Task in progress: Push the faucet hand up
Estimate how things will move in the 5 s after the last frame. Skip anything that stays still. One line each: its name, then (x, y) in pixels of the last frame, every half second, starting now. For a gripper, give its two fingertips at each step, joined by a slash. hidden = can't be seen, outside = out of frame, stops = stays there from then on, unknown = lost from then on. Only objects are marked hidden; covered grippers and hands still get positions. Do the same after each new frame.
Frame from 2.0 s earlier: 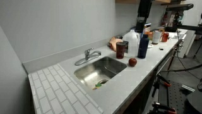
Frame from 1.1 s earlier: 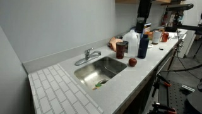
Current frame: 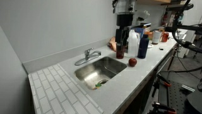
gripper: (124, 45)/(120, 49) (115, 47)/(111, 53) (114, 47)/(110, 52) (112, 38)/(106, 43) (109, 41)/(103, 45) (104, 45)/(99, 50) (100, 47)/(95, 51) (99, 47)/(93, 51) (95, 44)/(89, 49) (91, 42)/(85, 46) (90, 41)/(85, 46)

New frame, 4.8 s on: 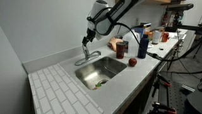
gripper: (90, 41)/(85, 46) (90, 40)/(85, 46) (91, 39)/(86, 45) (91, 38)/(86, 44) (92, 38)/(86, 45) (92, 35)/(85, 40) (94, 29)/(86, 32) (96, 29)/(87, 32) (100, 26)/(92, 29) (106, 24)/(97, 26) (106, 24)/(98, 27)

